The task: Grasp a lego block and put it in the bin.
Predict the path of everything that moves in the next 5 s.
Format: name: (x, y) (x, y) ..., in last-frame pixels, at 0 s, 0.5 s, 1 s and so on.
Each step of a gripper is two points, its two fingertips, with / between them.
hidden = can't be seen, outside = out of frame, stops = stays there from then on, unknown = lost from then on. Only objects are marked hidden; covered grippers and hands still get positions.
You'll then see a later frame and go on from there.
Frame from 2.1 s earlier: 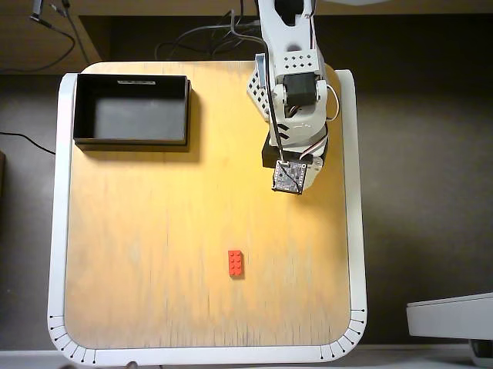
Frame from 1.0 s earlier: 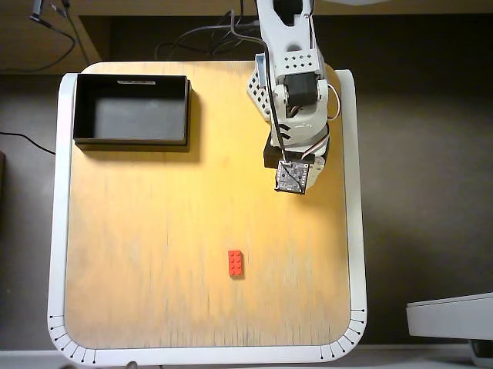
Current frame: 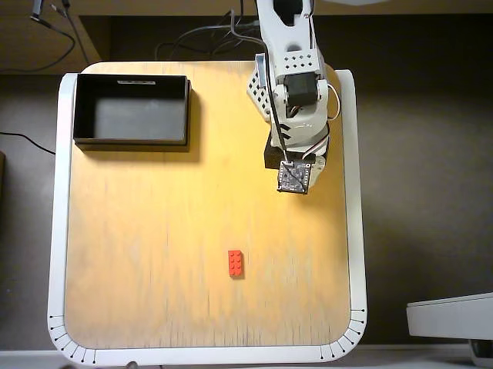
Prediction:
gripper: (329, 273)/(329, 273) (328, 273)/(328, 273) (316, 280)/(316, 280) (249, 313)/(249, 313) (167, 334)/(172, 330) (161, 355)/(171, 344) (173, 367)/(182, 354) outside outside outside outside

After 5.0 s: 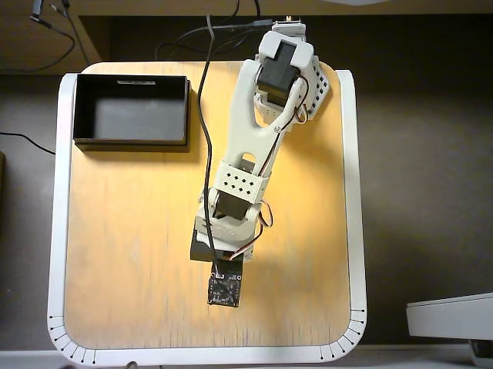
red lego block: hidden hidden hidden (139, 97) (136, 100) (130, 106) (130, 110) (137, 113) hidden (140, 114) (140, 114)
gripper: outside outside/(135, 365) (53, 267)/(56, 265) outside outside outside outside outside outside (120, 229)/(119, 229) (292, 268)/(291, 269)

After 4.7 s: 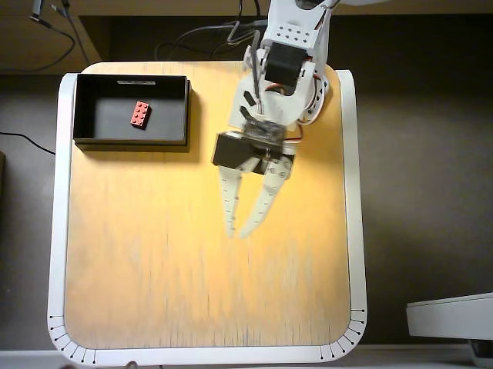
gripper: (207, 257)/(206, 258) (310, 273)/(310, 274) (321, 272)/(321, 272) stops

